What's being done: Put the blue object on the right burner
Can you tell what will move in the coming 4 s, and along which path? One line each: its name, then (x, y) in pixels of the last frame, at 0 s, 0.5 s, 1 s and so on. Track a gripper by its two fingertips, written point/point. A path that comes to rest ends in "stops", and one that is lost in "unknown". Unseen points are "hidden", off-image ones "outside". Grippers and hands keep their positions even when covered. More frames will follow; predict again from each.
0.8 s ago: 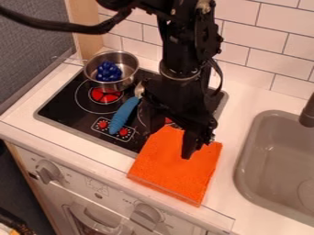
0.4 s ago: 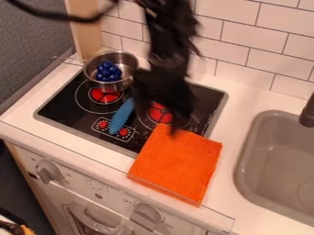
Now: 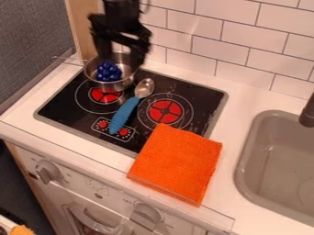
blue toy berry cluster: (108, 72) (108, 72) (107, 72) (108, 58) (149, 35) (178, 54) (183, 89) (178, 108) (182, 113)
black robot gripper: (104, 60)/(135, 70) (95, 60)/(124, 68) (93, 71)/(122, 77) (94, 63)/(121, 68) (135, 40)/(160, 49) (163, 58)/(189, 72) (167, 91)/(195, 107) (162, 107)/(192, 123) (165, 87)/(198, 102)

